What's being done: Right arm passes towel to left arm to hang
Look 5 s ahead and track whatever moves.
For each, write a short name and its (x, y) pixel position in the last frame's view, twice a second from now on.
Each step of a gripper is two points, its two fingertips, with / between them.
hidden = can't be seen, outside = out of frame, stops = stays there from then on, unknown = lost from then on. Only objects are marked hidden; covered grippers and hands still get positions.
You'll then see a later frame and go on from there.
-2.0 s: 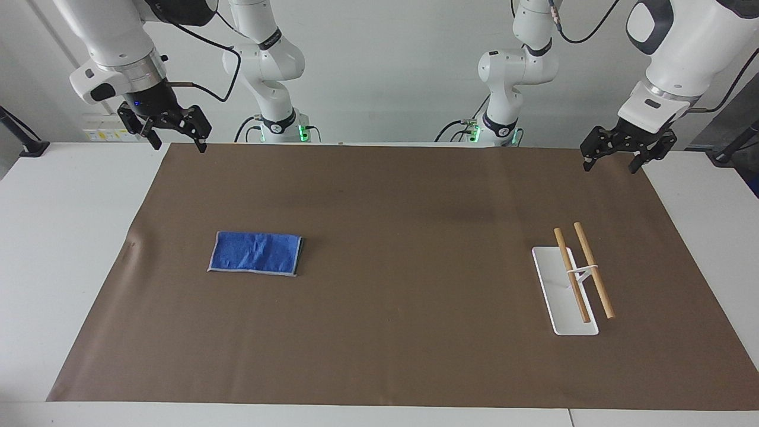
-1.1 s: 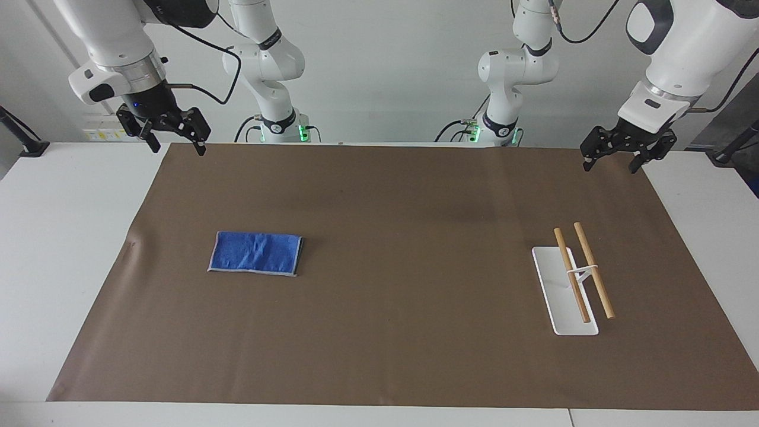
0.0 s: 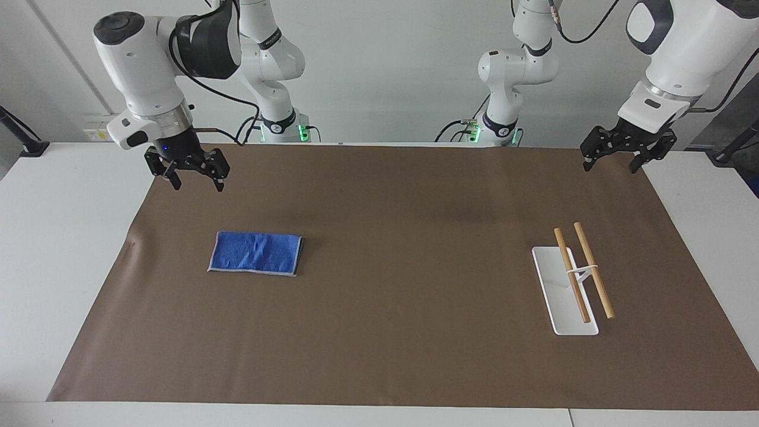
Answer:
blue towel: (255, 253) (255, 253) (255, 253) (255, 253) (255, 253) (258, 255) (264, 256) (304, 248) (360, 229) (408, 206) (446, 185)
robot's left gripper: (589, 168)/(631, 170) (589, 168)/(631, 170) (589, 168)/(631, 170) (589, 168)/(631, 170) (589, 168)/(631, 170) (589, 168)/(631, 170) (589, 168)/(631, 170) (589, 168)/(631, 170) (588, 168)/(630, 170) (563, 172)/(601, 175) (516, 182)/(539, 175)
robot's right gripper: (180, 187)/(219, 188) (215, 231)/(251, 231) (231, 247)/(264, 247) (235, 254)/(267, 254) (238, 255)/(268, 254) (251, 257)/(257, 257) (258, 251)/(260, 251) (292, 243)/(293, 243) (350, 225)/(352, 225) (404, 198)/(405, 197) (440, 180)/(441, 178)

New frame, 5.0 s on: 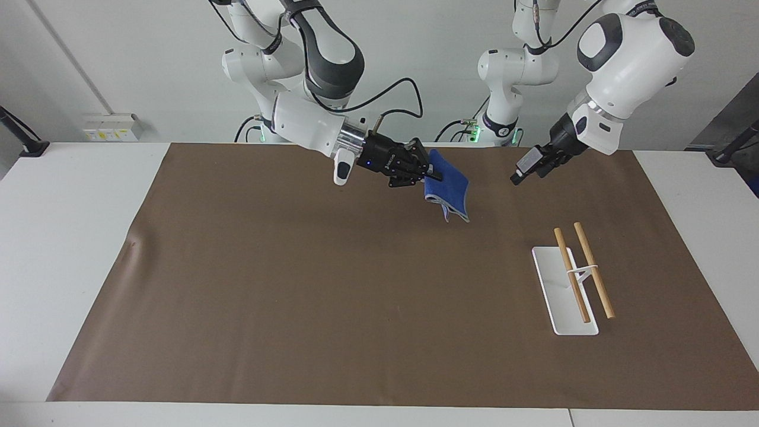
blue towel: (446, 185) (453, 184) (449, 185) (447, 184) (450, 181) (454, 180) (453, 181) (453, 182) (463, 206) (491, 222) (533, 244)
robot's left gripper: (516, 182)/(540, 176) (486, 186)/(492, 169) (481, 206)/(472, 189) (481, 210)/(467, 194) (483, 210)/(472, 195) (485, 203)/(467, 187) (477, 200)/(462, 188) (468, 197)/(468, 197) (486, 203)/(486, 203) (492, 210)/(492, 210) (547, 238)/(546, 238)
robot's right gripper: (440, 180)/(441, 179) (448, 178)/(449, 177) (447, 179)/(448, 178) (447, 179)/(448, 178) (448, 176)/(448, 174) (451, 173)/(452, 172) (449, 175)/(450, 174) (447, 177)/(448, 175) (433, 194)/(440, 185) (374, 229)/(400, 207) (317, 250)/(350, 231)

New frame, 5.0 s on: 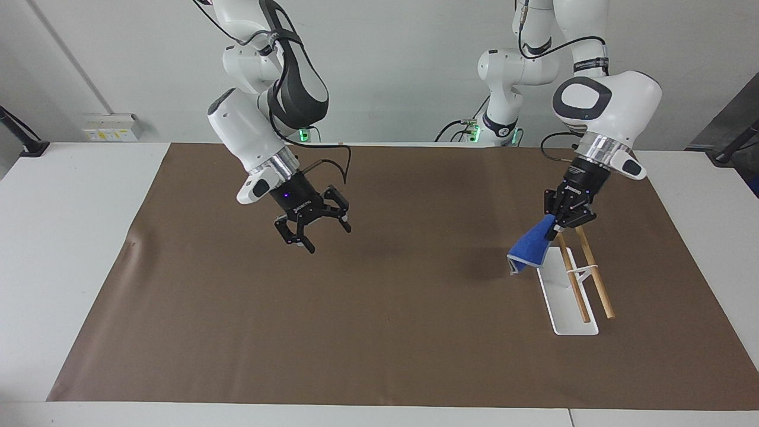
blue towel: (533, 244) (562, 253) (586, 265) (595, 268) (599, 267) (594, 269) (584, 271) (575, 274) stops
robot's left gripper: (547, 238)/(546, 238) (593, 252)/(592, 251) (623, 263)/(622, 263) (644, 267)/(642, 267) (651, 265)/(650, 265) (662, 266)/(642, 259) (681, 264)/(634, 248) (690, 259)/(645, 240) (696, 249)/(657, 228) (626, 225)/(609, 201) (564, 205)/(562, 181)
robot's right gripper: (317, 250)/(350, 231) (274, 247)/(312, 233) (228, 215)/(270, 212) (171, 163)/(214, 166) stops

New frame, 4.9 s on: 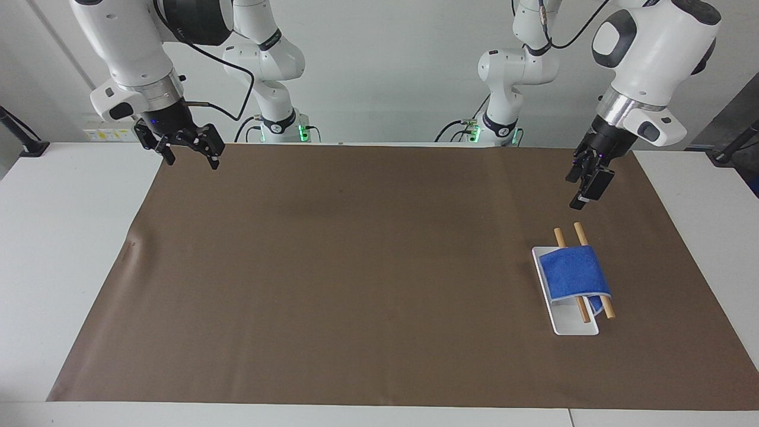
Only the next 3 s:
robot's left gripper: (576, 207)/(571, 182) (548, 197)/(560, 177) (556, 182)/(590, 175) (582, 170)/(622, 168) (590, 165)/(632, 165) stops

